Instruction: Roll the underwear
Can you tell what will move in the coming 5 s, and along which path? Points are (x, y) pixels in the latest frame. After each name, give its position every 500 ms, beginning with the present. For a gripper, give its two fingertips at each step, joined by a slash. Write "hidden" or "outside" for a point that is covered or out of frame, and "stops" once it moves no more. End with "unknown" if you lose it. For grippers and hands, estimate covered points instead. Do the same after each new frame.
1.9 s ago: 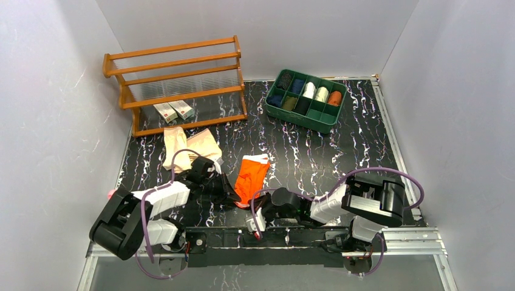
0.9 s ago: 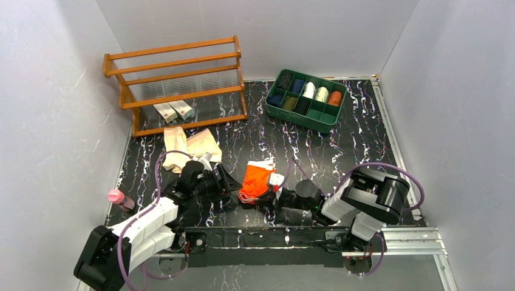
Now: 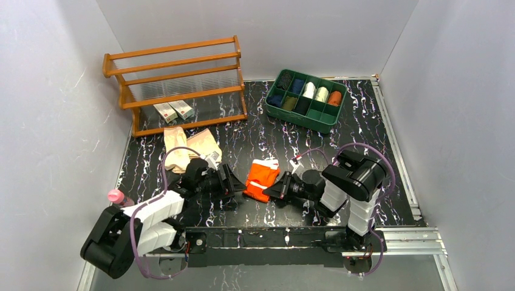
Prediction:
orange underwear with white waistband: (261, 180) (259, 178) (258, 178) (259, 178) (258, 180) (255, 183) (254, 183) (251, 182) stops
robot's left gripper: (234, 192)/(246, 188) (244, 189)/(255, 186) (243, 186)/(247, 185) (246, 186)/(248, 185) (246, 186)/(248, 186) (243, 192)/(245, 191) (241, 192)/(243, 191) (240, 193)/(242, 192) (233, 192)/(243, 188) (227, 191)/(238, 187) (221, 181)/(236, 176)
robot's right gripper: (264, 191)/(264, 191) (261, 189)/(261, 189) (262, 189)/(262, 189) (265, 186)/(270, 188) (267, 165)/(280, 156) (255, 205)/(256, 186) (255, 205)/(255, 194) (253, 198)/(253, 194) (251, 196)/(251, 196) (248, 196)/(248, 196) (252, 190)/(252, 190)

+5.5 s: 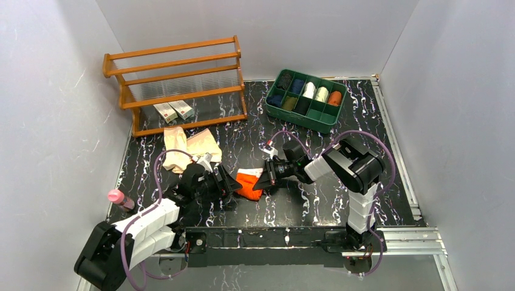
robot's left gripper: (228, 191)/(241, 187) (233, 189)/(242, 185) (238, 186)/(240, 185) (240, 184)/(243, 183) (241, 185)/(243, 185) (241, 186)/(243, 186) (241, 187)/(243, 186) (237, 188)/(243, 187) (233, 190)/(246, 186) (239, 188)/(249, 182) (243, 186)/(245, 185)
robot's right gripper: (254, 190)/(254, 190) (254, 190)/(254, 190) (253, 187)/(257, 189) (258, 174)/(269, 169) (259, 181)/(267, 164) (253, 203)/(253, 188) (257, 197)/(257, 190) (254, 194)/(254, 194) (253, 193)/(253, 193) (256, 193)/(256, 193) (256, 199)/(257, 189)

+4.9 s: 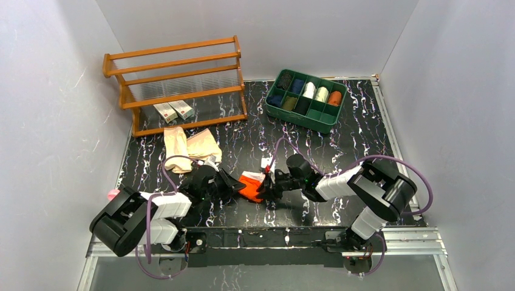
robot's left gripper: (243, 187)/(244, 186) (240, 187)/(242, 186) (239, 188)/(241, 187) (235, 188)/(238, 186) (224, 188)/(238, 181) (229, 186)/(243, 181) (230, 189)/(243, 185) (235, 185)/(248, 181) (244, 181)/(249, 179) stops
robot's right gripper: (256, 197)/(257, 191) (257, 197)/(258, 180) (251, 204)/(251, 190) (248, 194)/(248, 192) (249, 192)/(249, 190) (249, 190)/(250, 190) (254, 187)/(255, 187) (256, 185)/(257, 185) (256, 185)/(259, 185) (264, 178)/(274, 172) (253, 190)/(258, 176)

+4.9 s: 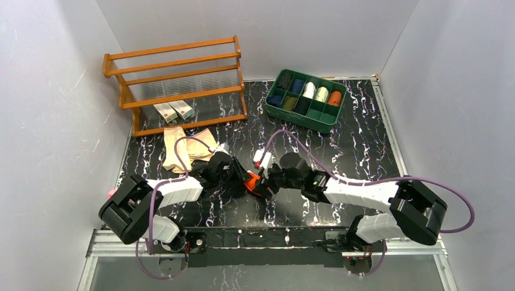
orange underwear with white waistband: (255, 184) (256, 186) (257, 187) (258, 186) (260, 185) (257, 187) (264, 177) hidden hidden (313, 105) (316, 113)
robot's left gripper: (246, 180)/(251, 178) (243, 181)/(250, 179) (242, 183)/(255, 178) (250, 181)/(254, 179) (251, 180)/(256, 178) (250, 180)/(255, 178) (231, 183)/(246, 175) (216, 181)/(233, 173) (213, 181)/(232, 174) stops
robot's right gripper: (253, 189)/(259, 174) (255, 187)/(256, 183) (257, 187)/(258, 184) (260, 187)/(265, 182) (256, 185)/(266, 174) (254, 190)/(261, 181) (259, 183)/(264, 179) (277, 142)/(283, 140) (307, 99)/(315, 100) (317, 97)/(323, 98) (319, 105)/(325, 106)

